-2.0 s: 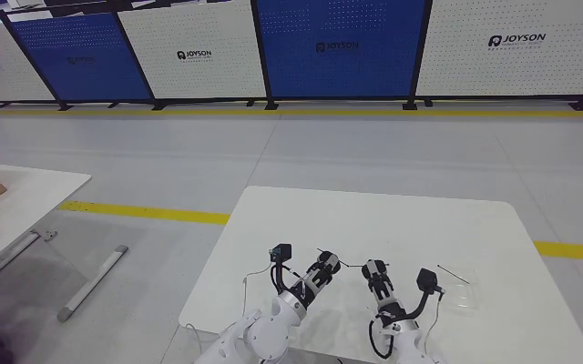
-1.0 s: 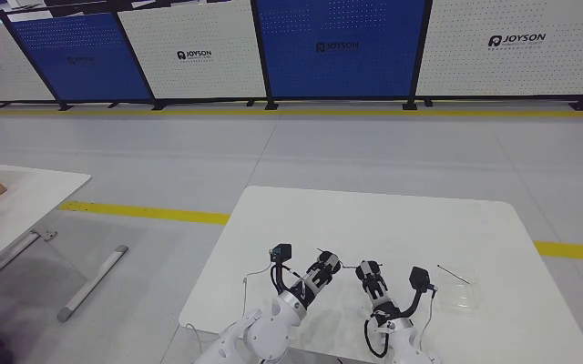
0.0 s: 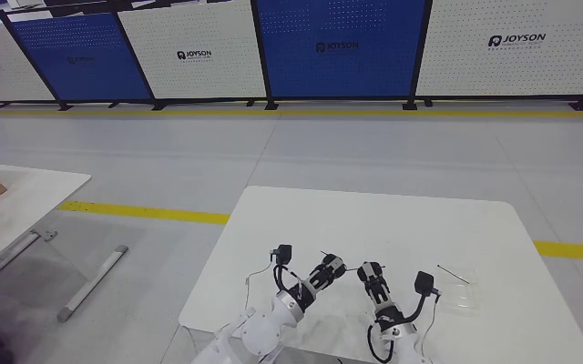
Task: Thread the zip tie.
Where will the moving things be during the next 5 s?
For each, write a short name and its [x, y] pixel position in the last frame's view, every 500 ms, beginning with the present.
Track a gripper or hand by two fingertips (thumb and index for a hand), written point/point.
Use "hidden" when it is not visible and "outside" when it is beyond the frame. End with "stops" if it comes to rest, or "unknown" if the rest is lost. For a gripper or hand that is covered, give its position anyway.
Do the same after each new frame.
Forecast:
robot's left gripper: [341, 257]/[341, 257] [336, 258]/[343, 254] [339, 263]/[347, 258] [342, 259]/[343, 259] [343, 259]/[344, 259] [342, 259]/[343, 259] [329, 267]/[348, 258] [336, 261]/[345, 257] stops

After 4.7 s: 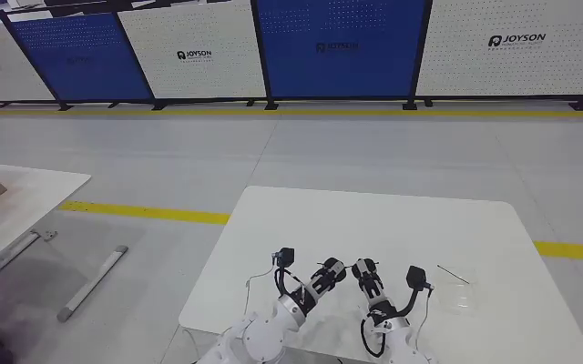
black zip tie: [333, 265] [333, 264] [333, 263] [334, 263] [334, 262] [330, 256] [328, 251] [330, 248] [334, 248] [338, 250] [341, 252]
black zip tie: [358, 266] [359, 266] [360, 266] [360, 266] [360, 265] [362, 256] [360, 249] [360, 244] [364, 243] [368, 245] [372, 248]
robot's left gripper: [343, 261]/[343, 261] [333, 261]/[343, 256] [336, 258]/[338, 257] [341, 260]/[341, 260] [340, 259]/[340, 259] [335, 253]/[335, 253] [331, 244]/[331, 244] [332, 244]/[332, 244] [336, 244]/[336, 243] [341, 247]/[341, 247] [344, 248]/[344, 248]
robot's right gripper: [358, 258]/[358, 259] [360, 258]/[360, 259] [360, 259]/[360, 259] [360, 259]/[360, 260] [358, 258]/[361, 263] [369, 265]/[376, 280] [364, 268]/[385, 278] [364, 268]/[388, 278] [353, 270]/[387, 271] [349, 269]/[386, 268] [346, 267]/[384, 265]

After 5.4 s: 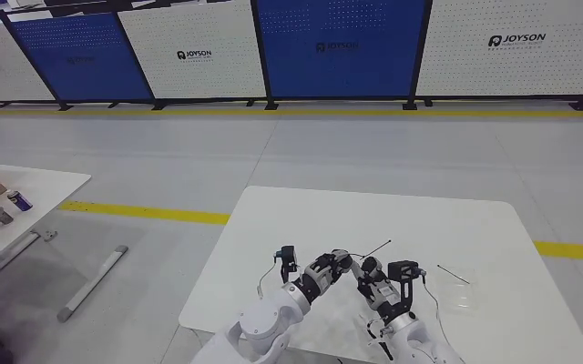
black zip tie: [344, 253] [348, 257] [346, 256] [347, 256] [347, 255] [348, 254] [349, 253] [347, 246] [326, 240] [326, 240] [317, 237]
black zip tie: [375, 250] [379, 253] [373, 253] [369, 254] [365, 257] [358, 261] [354, 263] [358, 258] [334, 252] [334, 252] [326, 249]
robot's left gripper: [347, 250]/[347, 249] [351, 253]/[351, 252] [349, 252]/[349, 251] [350, 251]/[350, 251] [354, 250]/[354, 250] [357, 249]/[356, 249] [358, 250]/[358, 249] [348, 242]/[348, 241] [327, 237]/[327, 237] stops
robot's right gripper: [348, 262]/[366, 260] [351, 261]/[364, 259] [358, 259]/[360, 259] [358, 259]/[358, 259] [356, 261]/[357, 261] [354, 265]/[354, 265] [353, 266]/[353, 266] [366, 267]/[386, 265] [415, 271]/[432, 276] stops

